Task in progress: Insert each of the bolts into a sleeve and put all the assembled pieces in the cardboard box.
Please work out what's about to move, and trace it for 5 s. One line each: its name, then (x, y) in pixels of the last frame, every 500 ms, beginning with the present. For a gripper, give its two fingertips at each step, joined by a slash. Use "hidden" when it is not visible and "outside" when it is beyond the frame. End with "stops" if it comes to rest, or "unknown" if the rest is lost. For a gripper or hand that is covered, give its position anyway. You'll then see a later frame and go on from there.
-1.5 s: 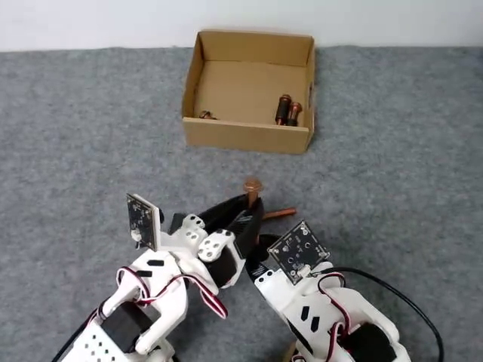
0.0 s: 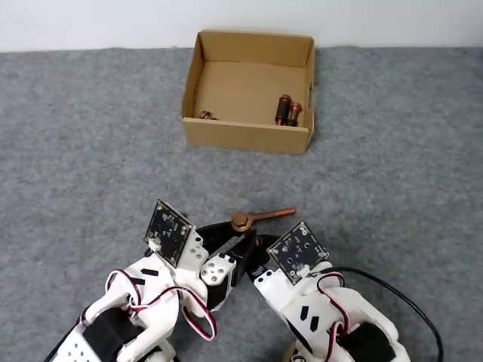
copper bolt: (250, 233) (266, 234) (281, 235) (275, 176) (268, 117) (264, 81) hidden (270, 113) stops
black sleeve: (259, 250) (269, 246) (280, 242) hidden hidden hidden hidden (269, 120) stops
left gripper: (239, 225)/(254, 232) (211, 220)/(220, 225) (183, 216)/(187, 219) (158, 220)/(163, 222) (133, 224)/(138, 226) (118, 226)/(124, 228) (106, 229)/(112, 231) (94, 232)/(100, 233) stops
right gripper: (246, 249)/(260, 237) (258, 241)/(274, 231) (269, 233)/(288, 225) (264, 177)/(282, 171) (258, 121)/(276, 117) (256, 101)/(272, 97) (250, 107)/(269, 102) (217, 130)/(238, 124) (179, 184)/(203, 176) (166, 218)/(193, 207) (170, 227)/(192, 217)

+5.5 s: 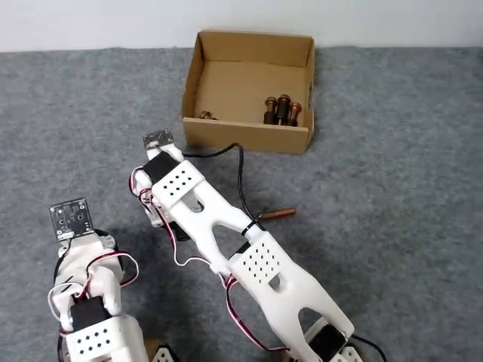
copper bolt: (269, 216) (269, 216) (269, 216) (269, 216) (269, 216) (269, 216) (269, 216) (269, 216) (270, 207) (277, 191) (277, 191)
black sleeve: (181, 229) (202, 182) (277, 192) hidden hidden hidden hidden hidden hidden hidden hidden
left gripper: (96, 231)/(102, 232) (96, 229)/(102, 231) (103, 225)/(108, 227) (119, 213)/(125, 215) (136, 201)/(141, 203) (175, 206)/(185, 208) (214, 211)/(230, 214) (244, 216)/(260, 219) (253, 210)/(266, 213) (277, 161)/(291, 165) (282, 188)/(302, 198)
right gripper: (173, 228)/(188, 222) (194, 179)/(210, 174) (269, 184)/(286, 187) (305, 215)/(322, 211) (342, 246)/(357, 235) (342, 250)/(358, 239) (343, 253)/(358, 243) stops

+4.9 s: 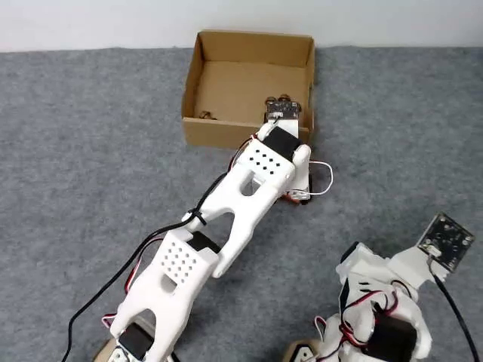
copper bolt: (277, 191) (277, 191) (276, 188) (275, 185) (273, 183) (264, 184) (254, 185) (245, 189) (236, 207) (238, 215) (245, 231)
black sleeve: hidden hidden hidden hidden hidden hidden hidden (263, 251) (256, 244) stops
left gripper: (285, 191)/(305, 201) (270, 179)/(292, 186) (270, 175)/(288, 180) (269, 171)/(284, 174) (266, 168)/(279, 170) (255, 168)/(268, 170) (244, 169)/(258, 171) (233, 173)/(248, 175) (222, 192)/(238, 193) (223, 200)/(240, 202) (233, 218)/(249, 222)
right gripper: (343, 255)/(358, 244) (343, 255)/(358, 244) (343, 255)/(358, 244) (342, 255)/(357, 244) (335, 254)/(350, 244) (306, 251)/(322, 242) (276, 248)/(293, 239) (251, 244)/(268, 236) (242, 239)/(258, 227) (240, 238)/(256, 225) (241, 240)/(256, 224)

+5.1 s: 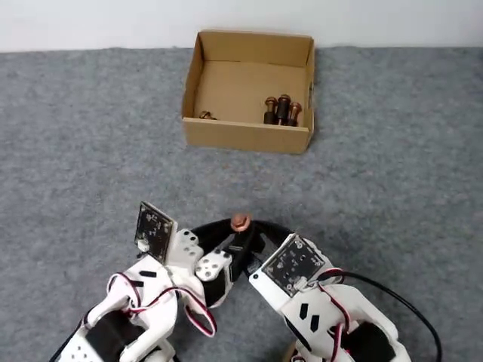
copper bolt: (247, 235) (255, 236) (280, 193) (278, 104) hidden hidden hidden hidden (259, 116) stops
black sleeve: (254, 243) (255, 240) (280, 218) hidden hidden hidden (259, 120) stops
left gripper: (235, 222)/(251, 227) (222, 223)/(253, 239) (182, 208)/(187, 211) (161, 215)/(166, 216) (161, 220)/(166, 221) (160, 231)/(166, 233) (159, 244)/(165, 246) stops
right gripper: (241, 240)/(256, 223) (243, 234)/(259, 219) (268, 189)/(288, 182) (263, 103)/(285, 102) (255, 106)/(273, 104) (253, 110)/(272, 107) (253, 114)/(273, 112) (262, 108)/(282, 106) (281, 102)/(302, 102) (355, 175)/(374, 180) (338, 223)/(352, 223)

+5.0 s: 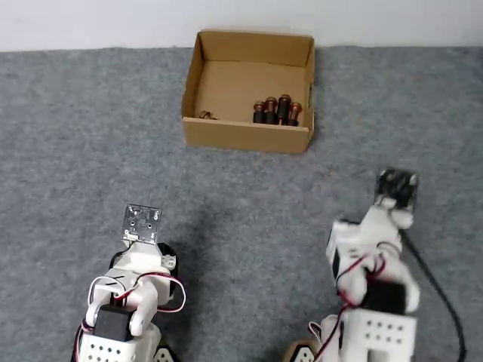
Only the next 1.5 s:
right gripper: (338, 223)/(352, 223) (330, 245)/(338, 244) (335, 265)/(342, 265) (338, 278)/(345, 278)

